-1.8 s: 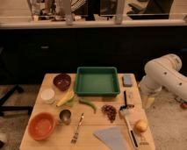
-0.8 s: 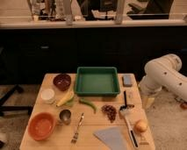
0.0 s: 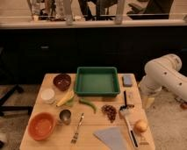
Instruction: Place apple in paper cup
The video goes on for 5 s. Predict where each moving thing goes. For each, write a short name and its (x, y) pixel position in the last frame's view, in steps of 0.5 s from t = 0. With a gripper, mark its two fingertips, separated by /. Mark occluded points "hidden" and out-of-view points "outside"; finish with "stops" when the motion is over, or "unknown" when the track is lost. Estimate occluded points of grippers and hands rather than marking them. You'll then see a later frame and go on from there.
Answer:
robot's right gripper: (144, 108)/(138, 87) (144, 108)/(138, 87) (144, 108)/(138, 87) (143, 108)/(139, 87) (144, 111)/(140, 89) (145, 117)/(141, 96) (146, 122)/(142, 101) (145, 121)/(141, 100) (146, 122)/(142, 101) (147, 126)/(143, 105) (147, 129)/(144, 108)

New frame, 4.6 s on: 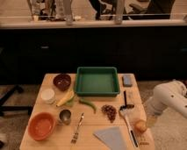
yellow-red apple: (141, 126) (141, 126) (141, 126) (141, 126) (141, 126) (141, 126) (142, 125) (142, 124) (141, 123) (139, 121) (140, 121)
robot's right gripper: (147, 126)/(143, 106) (147, 129)/(144, 109) (147, 132)/(144, 112) (145, 135)/(142, 114) (143, 134)/(141, 117) (143, 127)/(143, 123) (144, 126)/(143, 124) (143, 125)/(143, 123) (142, 123)/(142, 122) (141, 122)/(140, 120) (141, 122)/(140, 120)

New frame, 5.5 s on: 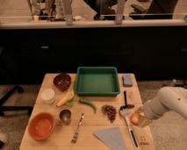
yellow-red apple: (136, 119) (126, 113) (117, 108) (108, 103) (99, 98) (96, 96) (94, 95) (91, 92) (88, 88) (85, 84) (81, 84)
robot's right gripper: (137, 120)/(137, 118) (128, 114)/(128, 112) (122, 107)/(121, 106) (110, 103)/(110, 101) (100, 98)/(99, 97) (98, 97)/(97, 96) (97, 97)/(97, 96) (93, 92)/(92, 91) (88, 88)/(88, 87) (88, 84)/(88, 83) (92, 81)/(92, 80)

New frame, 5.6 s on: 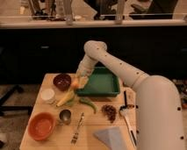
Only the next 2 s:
yellow-red apple: (76, 84) (72, 85) (68, 85) (64, 85) (57, 84)
robot's right gripper: (78, 84)/(77, 83) (67, 84)/(66, 83) (67, 84)/(66, 83) (67, 84)/(66, 83) (58, 84)/(58, 84)

